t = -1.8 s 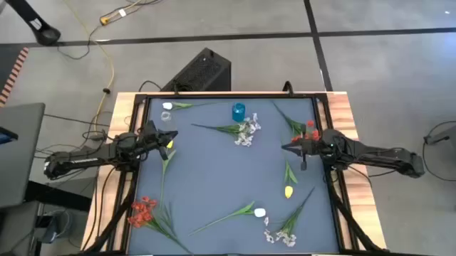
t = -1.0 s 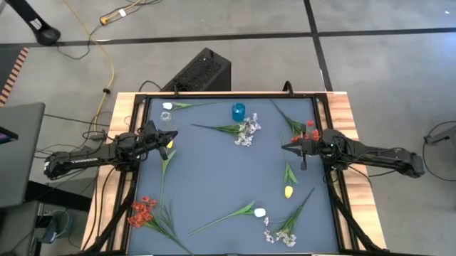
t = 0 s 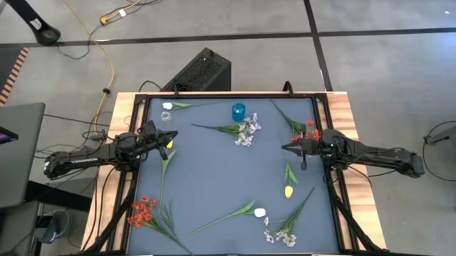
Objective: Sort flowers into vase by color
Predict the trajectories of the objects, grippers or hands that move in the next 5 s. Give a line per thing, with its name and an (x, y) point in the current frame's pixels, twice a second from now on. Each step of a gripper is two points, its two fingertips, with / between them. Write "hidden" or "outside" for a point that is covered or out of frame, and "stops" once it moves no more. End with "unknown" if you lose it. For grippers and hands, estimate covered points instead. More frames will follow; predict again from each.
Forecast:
robot's left gripper: (178, 133)/(178, 133) (178, 133)/(178, 133) (178, 133)/(178, 133) (178, 133)/(178, 133) (176, 131)/(176, 131) (176, 126)/(176, 126) (181, 125)/(181, 125) (186, 133)/(186, 133) (186, 144)/(186, 145) (185, 146)/(188, 152) (185, 147)/(188, 153)
robot's right gripper: (281, 148)/(281, 147) (281, 148)/(281, 147) (281, 148)/(281, 147) (281, 146)/(281, 144) (285, 137)/(285, 135) (278, 137)/(278, 136) (280, 150)/(279, 148) (279, 157)/(279, 156) (293, 159)/(286, 154) (293, 161)/(284, 158) (291, 168)/(285, 166)

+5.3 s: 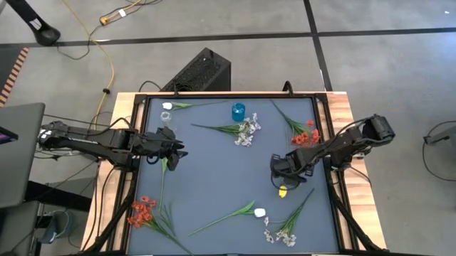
yellow tulip: (286, 171) (276, 176) (251, 155) (230, 115) (237, 70) (242, 72) (245, 74) (246, 75) (252, 82) (254, 94) (253, 95)
robot's left gripper: (185, 147)/(188, 153) (185, 146)/(188, 152) (184, 144)/(187, 150) (185, 141)/(188, 148) (186, 142)/(189, 148) (185, 139)/(189, 145) (185, 138)/(188, 144) (184, 136)/(188, 142) (185, 138)/(188, 144) (185, 139)/(188, 146) (186, 142)/(189, 149)
robot's right gripper: (288, 168)/(288, 168) (273, 167)/(272, 167) (250, 157)/(250, 156) (225, 113)/(225, 112) (235, 77)/(235, 77) (239, 78)/(239, 78) (241, 81)/(241, 81) (243, 84)/(243, 83) (244, 91)/(247, 88) (250, 108)/(255, 100) (266, 126)/(270, 117)

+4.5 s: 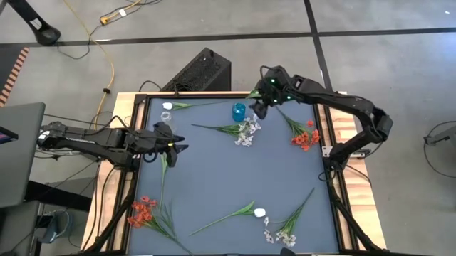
robot's left gripper: (185, 139)/(188, 146) (186, 142)/(189, 149) (187, 147)/(188, 154) (187, 147)/(188, 155) (187, 149)/(188, 157) (187, 150)/(188, 158) (187, 147)/(189, 155) (188, 147)/(192, 152) (193, 163)/(197, 168) (160, 171)/(167, 173) (158, 174)/(166, 176)
robot's right gripper: (250, 108)/(255, 100) (266, 126)/(270, 117) (258, 103)/(266, 97) (256, 99)/(263, 94) (255, 79)/(264, 75) (253, 126)/(252, 116) (279, 172)/(280, 163) (283, 176)/(281, 169) (288, 175)/(286, 169) (264, 175)/(263, 169) (257, 180)/(256, 174)

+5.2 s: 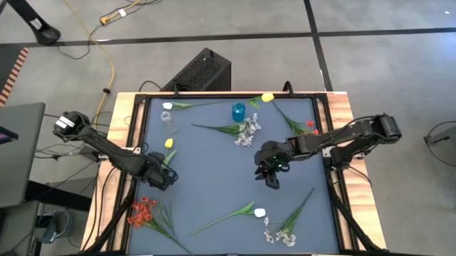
yellow tulip: (166, 166) (171, 168) (183, 142) (194, 116) (206, 90) (216, 105) (225, 119) (227, 120) (228, 121) (227, 127) (228, 129)
robot's left gripper: (159, 174)/(166, 176) (165, 175)/(165, 175) (192, 154)/(192, 154) (201, 130)/(201, 130) (212, 105)/(212, 105) (226, 131)/(226, 131) (230, 138)/(230, 138) (232, 142)/(232, 142) (232, 139)/(232, 139) (233, 146)/(233, 147) (234, 150)/(233, 152)
robot's right gripper: (256, 179)/(255, 174) (255, 180)/(255, 174) (253, 177)/(253, 172) (252, 178)/(252, 174) (255, 191)/(256, 186) (241, 155)/(242, 151) (233, 154)/(232, 150) (229, 157)/(229, 152) (229, 154)/(229, 154) (230, 160)/(230, 160) (234, 158)/(234, 158)

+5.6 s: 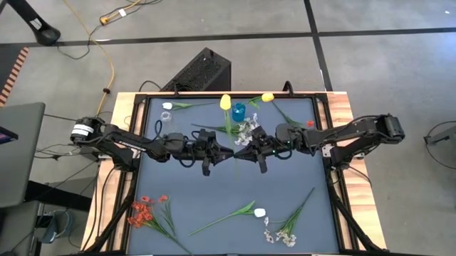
yellow tulip: (229, 129) (229, 129) (229, 129) (229, 128) (229, 127) (228, 123) (228, 108) (228, 90) (227, 72) (229, 75) (225, 86)
robot's left gripper: (235, 152)/(235, 154) (235, 149)/(235, 150) (235, 148)/(235, 150) (234, 146)/(234, 147) (234, 147)/(234, 148) (234, 144)/(234, 144) (230, 116)/(230, 116) (228, 95)/(228, 95) (232, 84)/(232, 84) (234, 89)/(234, 89) (232, 95)/(233, 96)
robot's right gripper: (234, 156)/(234, 156) (234, 156)/(234, 156) (234, 156)/(234, 156) (234, 155)/(234, 155) (234, 154)/(234, 153) (237, 154)/(237, 151) (247, 152)/(247, 149) (247, 157)/(247, 155) (247, 162)/(248, 160) stops

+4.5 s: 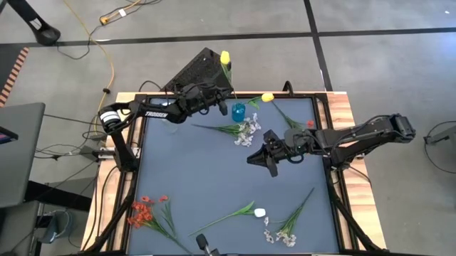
yellow tulip: (229, 75) (225, 86) (229, 95) (228, 97) (227, 96) stops
red flower bunch: (154, 220) (154, 220) (154, 220) (154, 220) (154, 220) (154, 220) (154, 220) (154, 220) (154, 220) (157, 215) (165, 180)
robot's left gripper: (234, 89)/(234, 89) (232, 95)/(233, 96) (230, 103)/(233, 110) (218, 122)/(218, 131) (204, 135)/(203, 145) (182, 173)/(181, 183) (175, 220)/(169, 231) (179, 232)/(172, 242) (175, 230)/(167, 239) (171, 230)/(171, 230) (185, 189)/(185, 189)
robot's right gripper: (247, 162)/(248, 160) (247, 163)/(248, 160) (248, 164)/(248, 162) (249, 166)/(249, 164) (250, 167)/(250, 164) (248, 157)/(248, 154) (247, 150)/(248, 147) (249, 153)/(249, 150) (249, 152)/(249, 149) (249, 152)/(249, 149) (246, 149)/(246, 146)

